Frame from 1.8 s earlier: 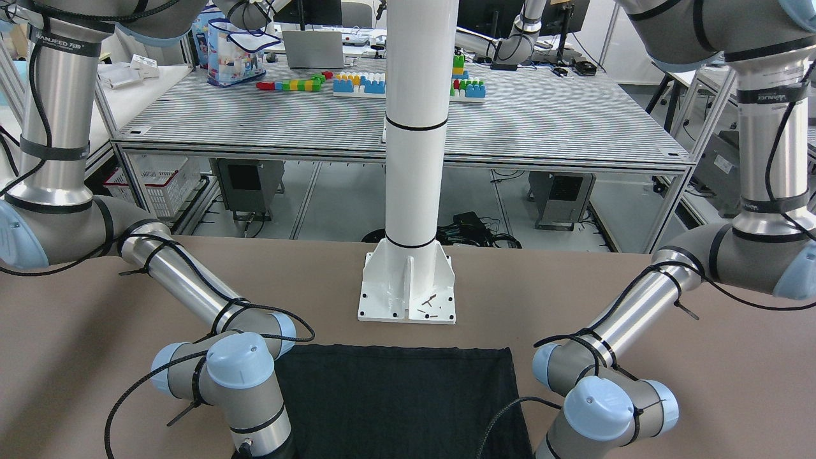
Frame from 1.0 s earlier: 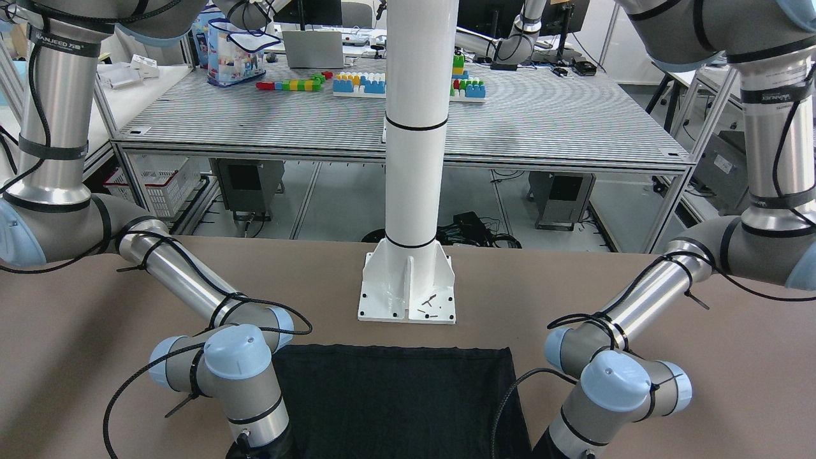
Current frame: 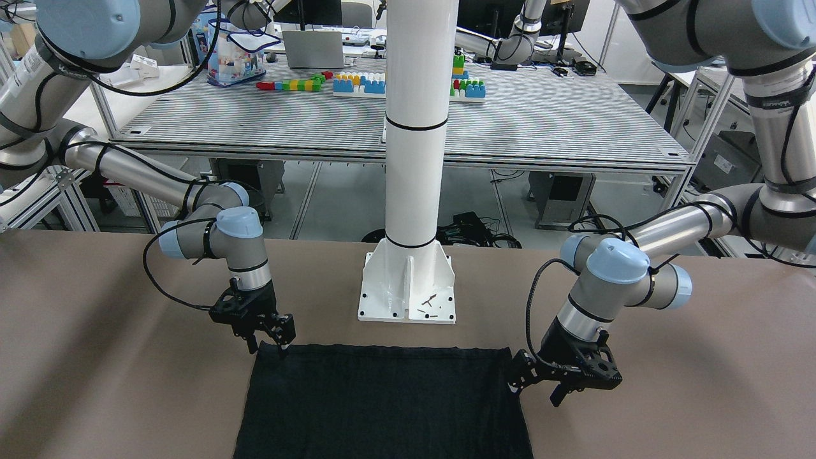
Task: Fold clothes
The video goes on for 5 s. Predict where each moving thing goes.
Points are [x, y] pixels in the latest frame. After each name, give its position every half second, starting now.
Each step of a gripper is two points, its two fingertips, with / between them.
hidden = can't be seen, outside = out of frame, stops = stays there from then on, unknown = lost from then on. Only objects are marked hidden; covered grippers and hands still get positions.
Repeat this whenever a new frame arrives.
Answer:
left gripper: [252, 352]/[283, 354] [257, 349]/[279, 351] [261, 346]/[275, 347] [265, 343]/[271, 343] stops
right gripper: [514, 395]/[555, 405] [513, 391]/[554, 398] [513, 386]/[553, 392] [513, 382]/[552, 385] [510, 359]/[543, 360] [509, 354]/[529, 355] [507, 350]/[517, 350] [503, 349]/[511, 349] [501, 348]/[506, 348] [501, 348]/[508, 348] [497, 349]/[514, 348]

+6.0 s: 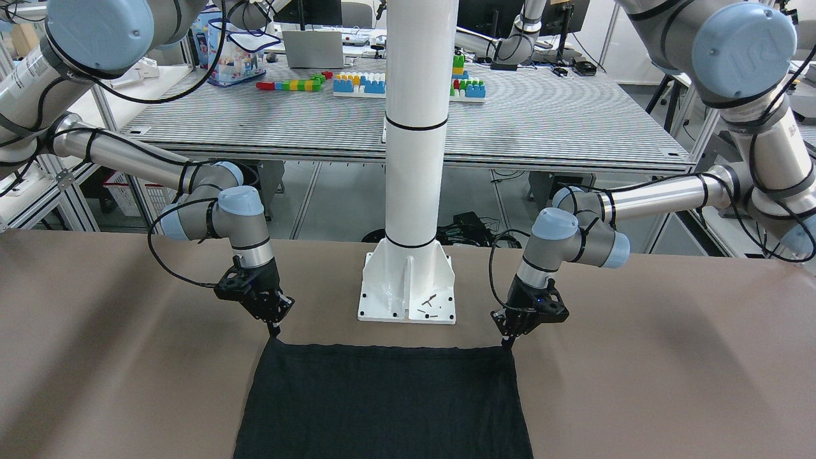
left gripper: [272, 337]/[277, 337] [276, 327]/[281, 327] [281, 318]/[286, 318] outside outside outside outside outside outside outside outside

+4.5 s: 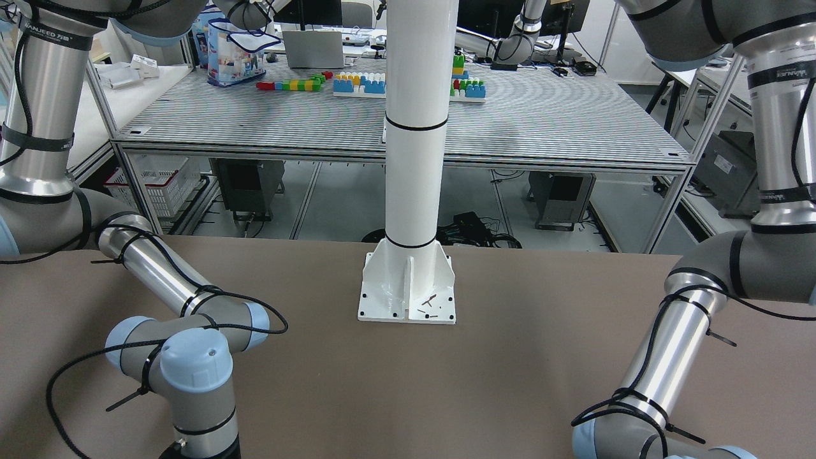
dark cloth: hidden hidden hidden hidden hidden hidden [295, 444] [321, 422] [344, 402] stops
left gripper: outside outside outside outside outside outside [263, 418]/[270, 415] [289, 352]/[309, 350] [312, 294]/[343, 293] [309, 306]/[346, 304] [307, 315]/[348, 312]

